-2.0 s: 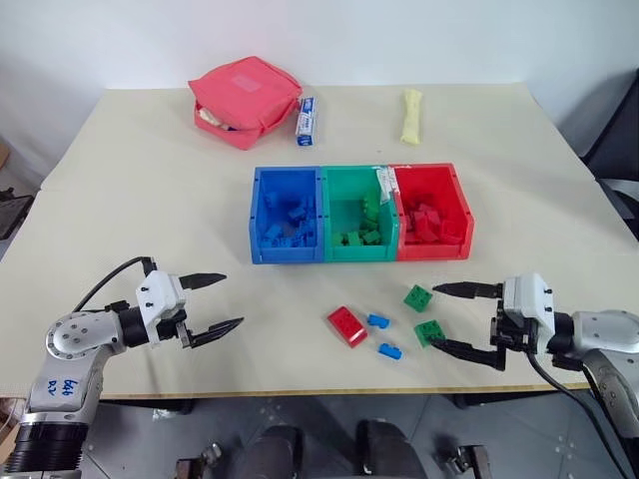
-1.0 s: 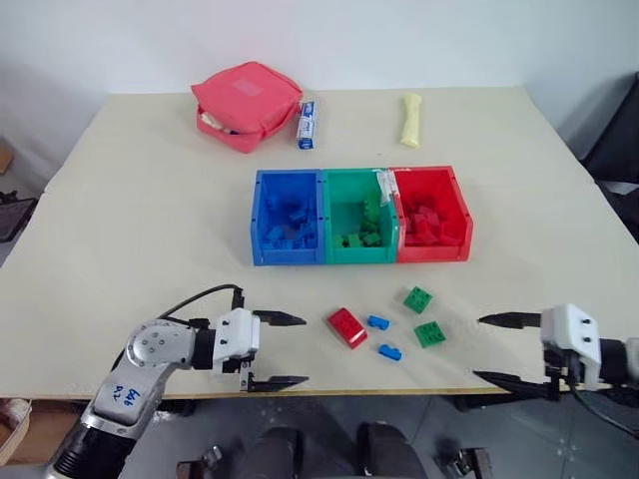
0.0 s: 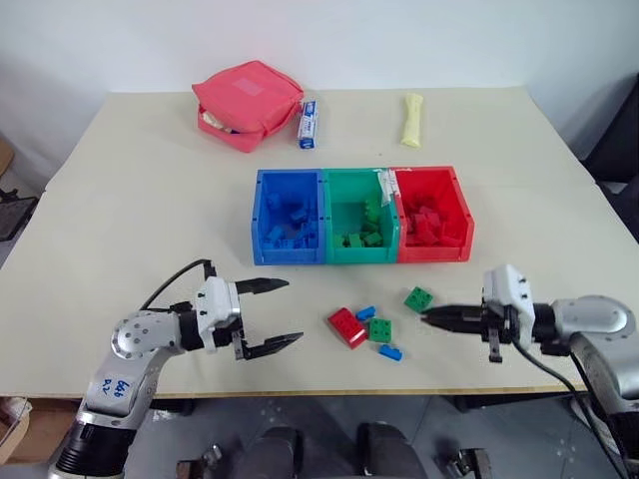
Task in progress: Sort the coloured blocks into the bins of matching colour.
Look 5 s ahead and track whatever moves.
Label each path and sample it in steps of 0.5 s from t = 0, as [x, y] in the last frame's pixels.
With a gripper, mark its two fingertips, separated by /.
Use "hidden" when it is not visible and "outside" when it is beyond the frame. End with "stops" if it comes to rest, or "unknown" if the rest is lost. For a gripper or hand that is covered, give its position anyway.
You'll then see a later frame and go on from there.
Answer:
green square block: [418, 299] [422, 301] [420, 299] [412, 297] [394, 262] [362, 226] [344, 220] [337, 220] stops
green square block: [379, 330] [382, 331] [382, 331] [381, 330] [376, 329] [379, 332] [381, 334] [378, 330] [379, 328] [379, 319] [363, 201]
left gripper: [290, 283]/[304, 333] [285, 286]/[299, 335] [292, 290]/[305, 340] [297, 288]/[309, 339] [292, 271]/[309, 320] [249, 266]/[275, 305] [269, 272]/[287, 319] [301, 292]/[309, 346] [294, 293]/[302, 347] [292, 292]/[302, 346] [246, 258]/[273, 298]
right gripper: [420, 313]/[420, 319] [424, 284]/[419, 306] [418, 285]/[407, 309] [416, 285]/[403, 308] [396, 257]/[382, 271] [372, 191]/[355, 212] [434, 245]/[419, 285] [449, 294]/[440, 338] [396, 299]/[389, 335] [380, 309]/[372, 330] [372, 191]/[354, 211]

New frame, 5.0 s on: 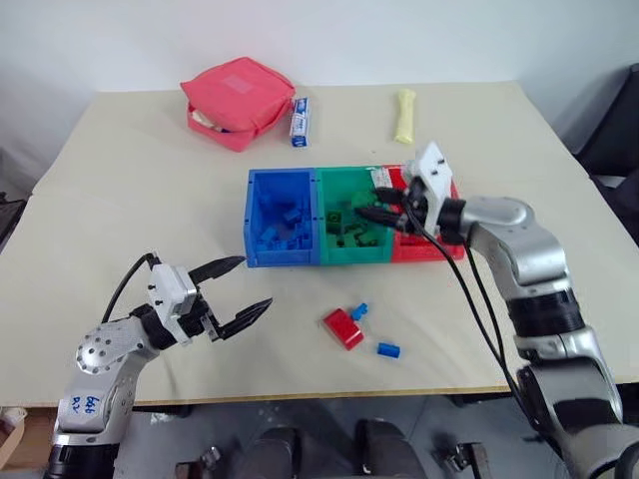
green square block: [333, 220] [341, 213] [345, 210] [346, 209] [343, 209] [339, 209] stops
green square block: [363, 201] [353, 227] [348, 225] [348, 224] [344, 224] [341, 224] stops
small blue block: [388, 350] [395, 354] [398, 353] [398, 352] [394, 338] [328, 209] [293, 217] [292, 227] stops
small blue block: [359, 311] [366, 314] [368, 313] [369, 312] [366, 311] [364, 311] [362, 311] [359, 309] [360, 310] [362, 312] [342, 282]
left gripper: [246, 258]/[273, 298] [257, 272]/[279, 317] [282, 285]/[295, 336] [300, 299]/[305, 354] [296, 295]/[304, 350] [250, 279]/[274, 321] [232, 273]/[263, 311] [279, 273]/[295, 323] [276, 290]/[282, 341] [271, 293]/[279, 346] [258, 287]/[272, 335]
right gripper: [372, 191]/[354, 211] [375, 192]/[348, 232] [396, 259]/[385, 304] [399, 315]/[394, 362] [391, 328]/[388, 347] [328, 202]/[320, 215] [309, 180]/[290, 209] [409, 266]/[401, 312] [429, 281]/[424, 329] [382, 299]/[379, 324] [345, 275]/[341, 286]

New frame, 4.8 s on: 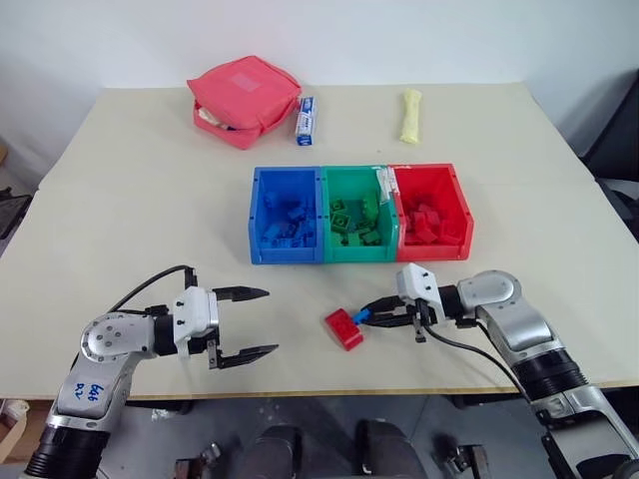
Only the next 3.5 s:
green square block: [339, 223] [337, 223] [336, 222] [337, 222] [343, 222] [349, 223] [352, 224] [355, 225]
small blue block: [361, 316] [312, 229] [278, 199] [269, 206] [276, 208] [282, 208] stops
red block: [343, 329] [343, 330] [342, 330] [341, 329] [346, 329] [354, 327] [411, 236] [445, 204]
left gripper: [270, 293]/[279, 345] [240, 277]/[262, 319] [227, 267]/[256, 305] [236, 269]/[253, 311] [301, 288]/[295, 334] [366, 312]/[351, 345] [420, 225]/[426, 248] [448, 163]/[468, 196]
right gripper: [361, 309]/[360, 320] [319, 223]/[313, 235] [327, 196]/[316, 226] [411, 253]/[399, 302] [457, 306]/[441, 361] [461, 326]/[439, 381] [500, 312]/[461, 352] [513, 294]/[464, 325]

